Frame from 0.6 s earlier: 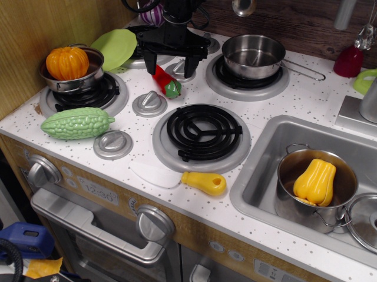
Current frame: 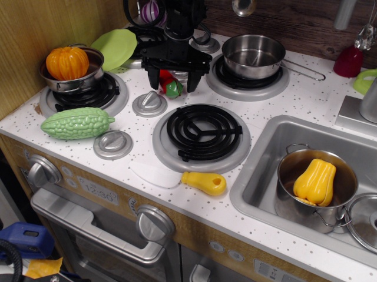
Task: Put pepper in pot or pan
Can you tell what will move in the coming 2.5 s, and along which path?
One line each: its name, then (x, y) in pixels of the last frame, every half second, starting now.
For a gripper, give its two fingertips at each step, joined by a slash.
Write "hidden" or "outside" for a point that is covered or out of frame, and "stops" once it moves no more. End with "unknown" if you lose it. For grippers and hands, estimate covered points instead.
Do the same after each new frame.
red chili pepper with green stem: (166, 82) (172, 80) (188, 62) (212, 57) (235, 53) (253, 49)
black robot gripper: (155, 89)/(190, 92) (160, 89)/(185, 91) (174, 68)/(200, 71) (197, 61)/(223, 64) (220, 55)/(246, 57) (238, 51)/(265, 52)

